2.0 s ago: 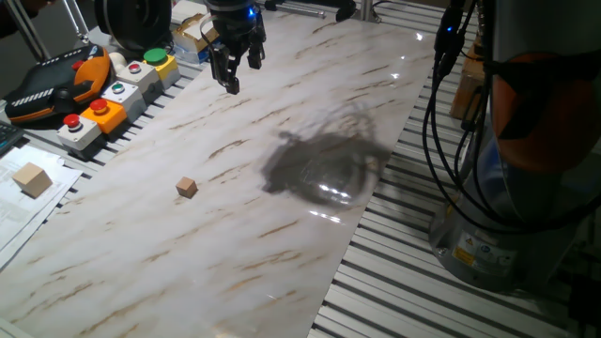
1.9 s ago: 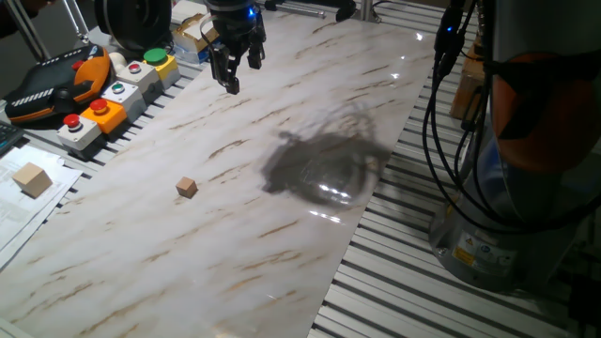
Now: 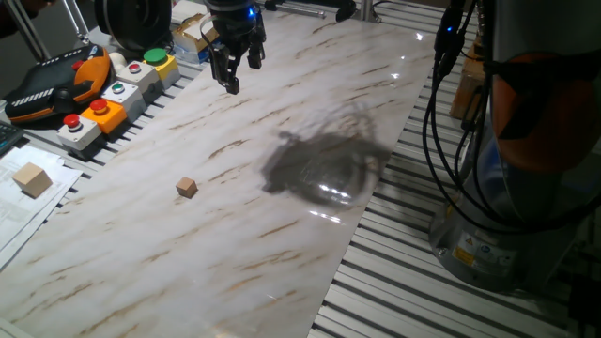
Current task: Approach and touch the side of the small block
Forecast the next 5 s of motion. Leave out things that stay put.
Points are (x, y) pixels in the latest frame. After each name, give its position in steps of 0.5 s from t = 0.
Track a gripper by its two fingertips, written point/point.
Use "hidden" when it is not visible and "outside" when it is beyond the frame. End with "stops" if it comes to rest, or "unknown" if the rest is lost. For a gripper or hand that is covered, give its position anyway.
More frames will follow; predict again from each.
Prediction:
gripper: (233, 92)/(256, 68) (233, 92)/(256, 68) (233, 92)/(256, 68) (234, 92)/(254, 71) (240, 90)/(247, 83) (240, 96)/(240, 96) (236, 111)/(236, 111) (223, 122)/(223, 122) (221, 137)/(221, 137) (223, 149)/(223, 149) (222, 157)/(222, 157)

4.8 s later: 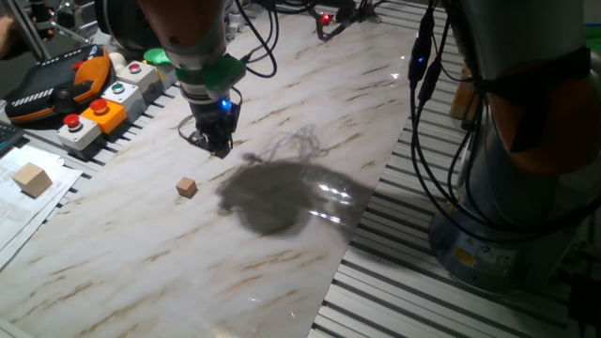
gripper: (222, 153)/(222, 153) (218, 164)/(218, 164) (215, 166)/(215, 166) (215, 166)/(215, 166) (215, 166)/(215, 166) (210, 174)/(210, 174) (205, 178)/(205, 178) (203, 183)/(203, 183) (201, 186)/(201, 186) stops

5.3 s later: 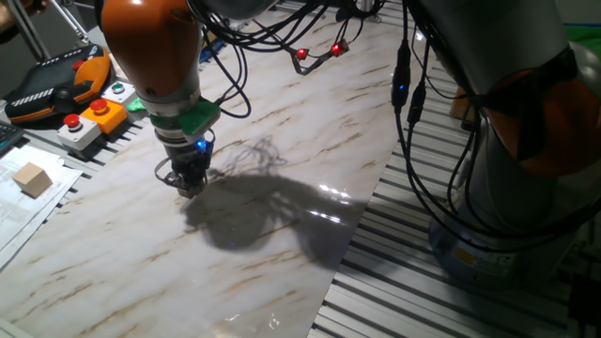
gripper: (196, 189)/(196, 189) (196, 189)/(196, 189) (196, 190)/(196, 190) (195, 190)/(195, 190) (194, 189)/(194, 189) (193, 189)/(193, 189) (192, 188)/(192, 188) (190, 186)/(190, 186) (192, 183)/(192, 183) (196, 182)/(196, 182) (204, 178)/(204, 178)

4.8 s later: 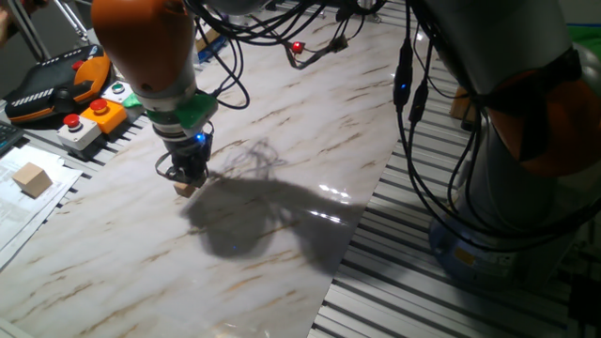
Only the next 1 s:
gripper: (198, 181)/(198, 181) (207, 175)/(207, 175) (212, 171)/(212, 171)

